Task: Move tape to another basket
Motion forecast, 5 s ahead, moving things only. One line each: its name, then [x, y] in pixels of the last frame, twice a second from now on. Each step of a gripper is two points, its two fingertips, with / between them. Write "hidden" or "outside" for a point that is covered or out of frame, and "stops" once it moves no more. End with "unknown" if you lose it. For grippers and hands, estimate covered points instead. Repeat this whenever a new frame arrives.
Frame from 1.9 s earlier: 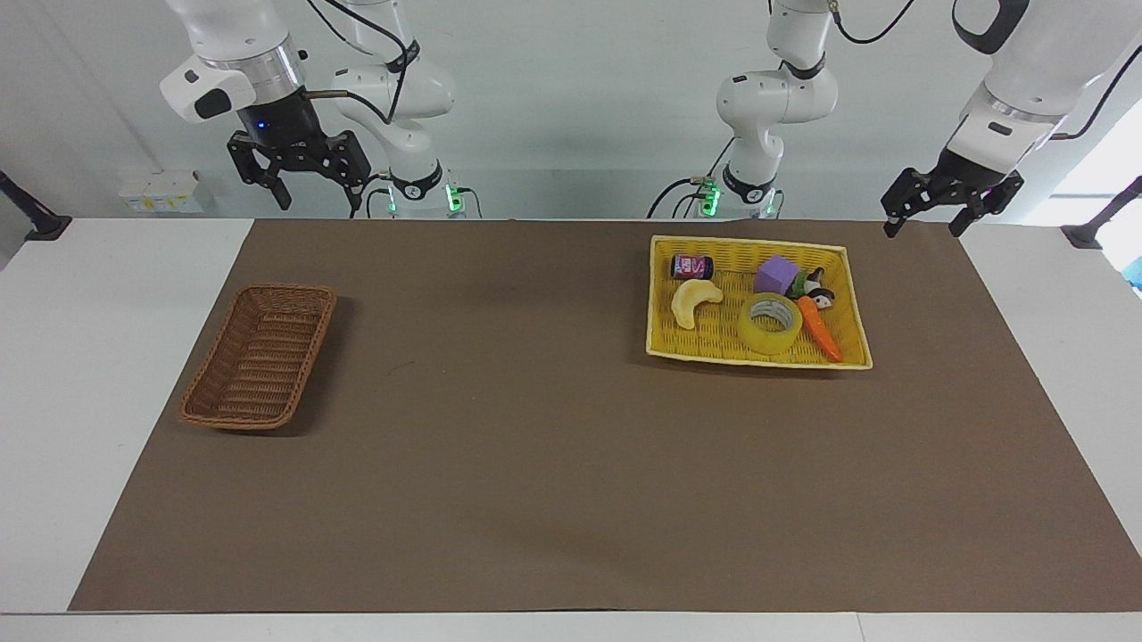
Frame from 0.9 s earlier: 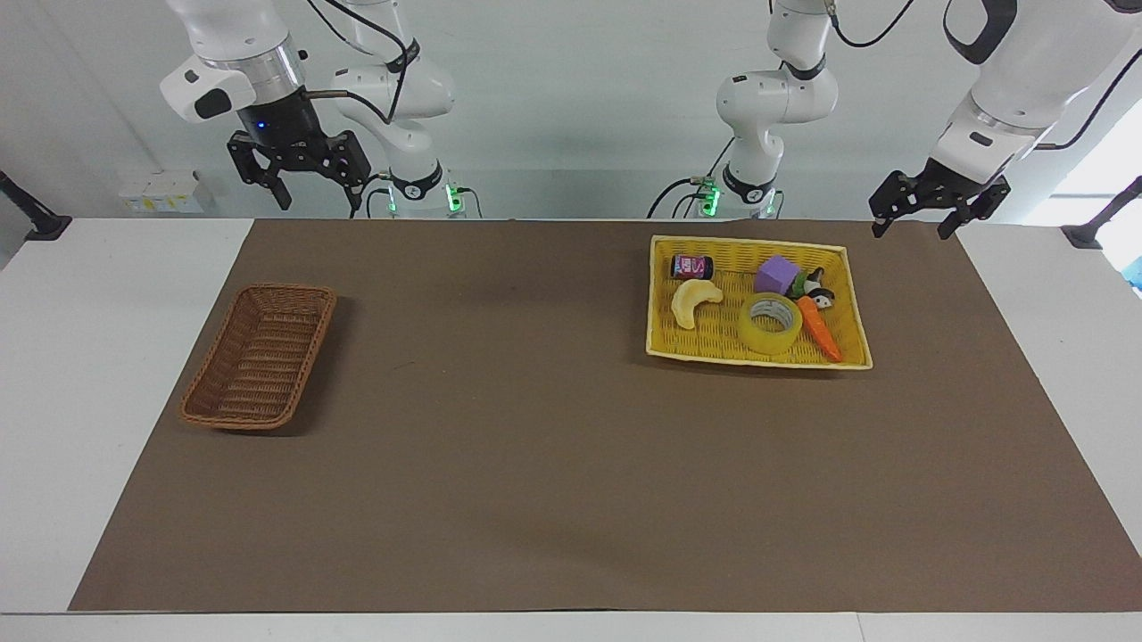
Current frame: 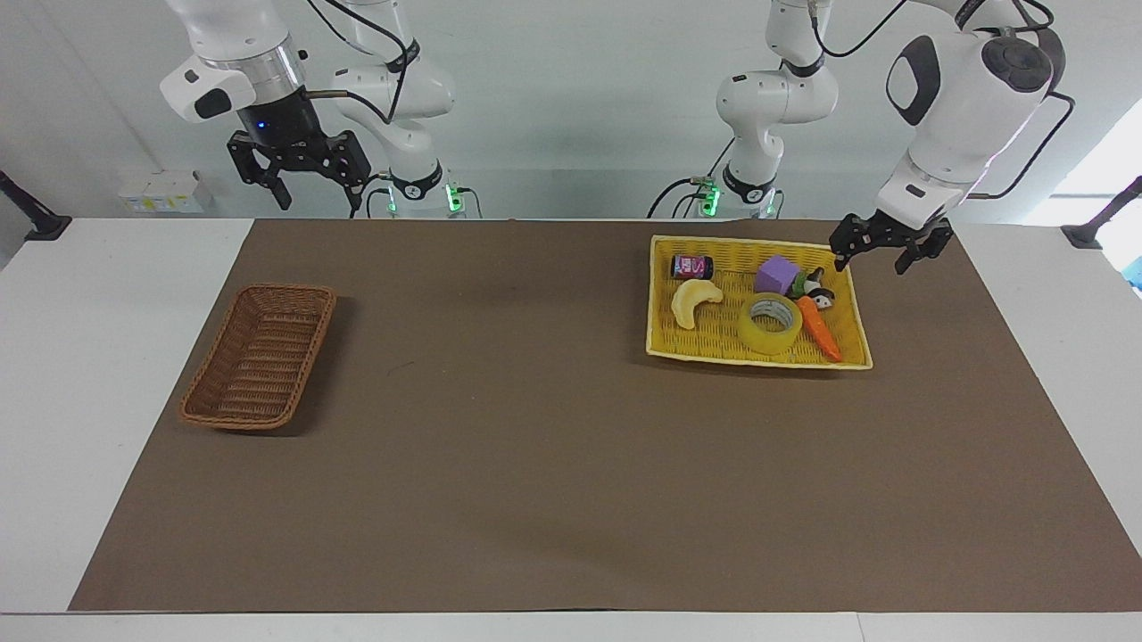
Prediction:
yellow tape roll: [769, 323] [769, 323] [769, 323] [765, 324] [769, 317] [780, 294] [745, 270] [665, 252] [604, 244] [548, 227] [514, 216]
robot's left gripper: [839, 272]/[895, 274] [810, 295]/[861, 297] [774, 311]/[820, 314] [773, 326]/[789, 327] [781, 328]/[792, 329] [801, 300]/[813, 301] [762, 282]/[772, 283] [666, 263]/[675, 266] [563, 245]/[573, 246] [523, 226]/[533, 228] [525, 227]/[534, 229]

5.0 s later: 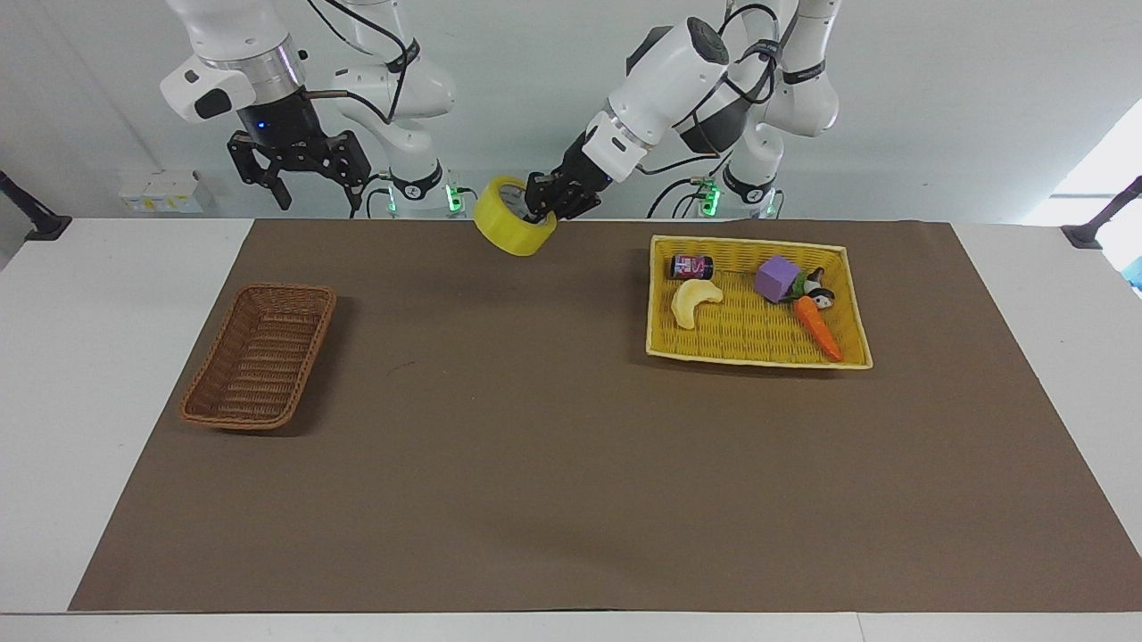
yellow tape roll: [514, 216] [514, 216] [514, 216] [514, 216] [514, 216] [514, 216] [494, 226] [404, 252] [292, 294] [228, 342] [236, 365]
robot's left gripper: [525, 227]/[534, 229] [525, 227]/[534, 229] [525, 228]/[535, 229] [525, 228]/[535, 229] [525, 228]/[535, 229] [525, 228]/[535, 229] [524, 226]/[539, 229] [557, 218]/[591, 224] [680, 253]/[711, 245] [818, 284]/[860, 278] [865, 248]/[924, 246]
robot's right gripper: [289, 204]/[355, 205] [289, 204]/[355, 205] [368, 198]/[420, 181] [445, 215]/[488, 183] [471, 234]/[510, 200] [483, 231]/[516, 203] [487, 228]/[509, 209] [382, 259]/[406, 243] [262, 279]/[294, 267] [191, 347]/[226, 333] [209, 363]/[242, 350]

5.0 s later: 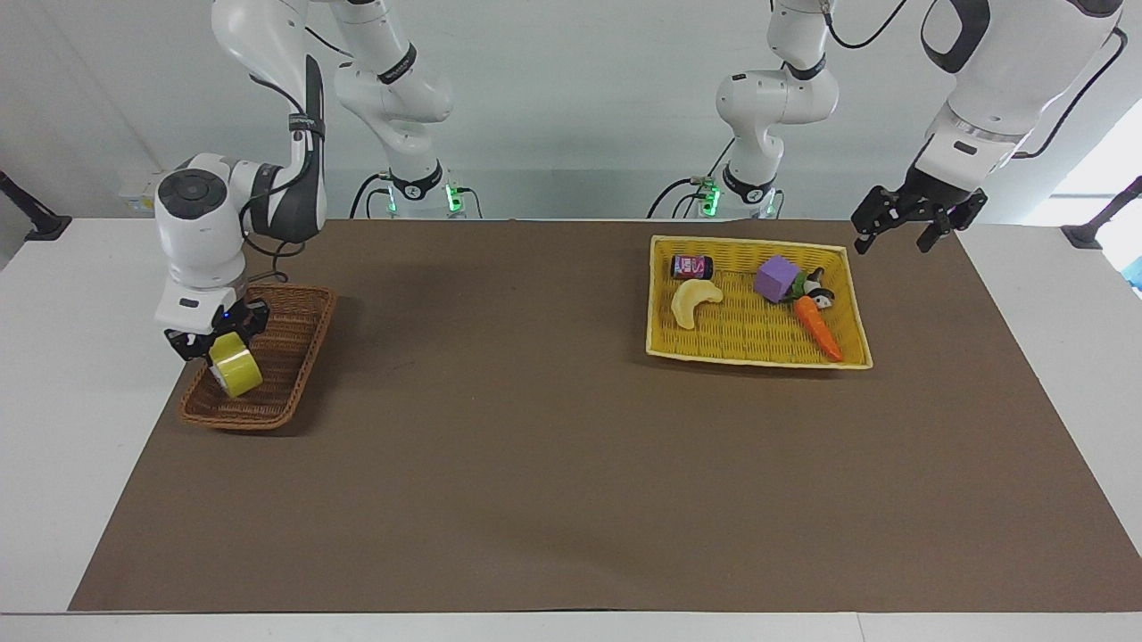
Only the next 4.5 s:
yellow tape roll: [234, 366] [261, 357] [264, 349] [274, 341] stops
robot's left gripper: [863, 252]/[921, 250] [883, 246]/[947, 246] [891, 250]/[954, 250] [895, 240]/[957, 241] stops
robot's right gripper: [206, 362]/[239, 350] [237, 353]/[270, 341] [253, 337]/[307, 322] [314, 298]/[372, 294] [295, 236]/[357, 241] [252, 193]/[313, 204] [250, 202]/[312, 210] [244, 189]/[309, 196] stops

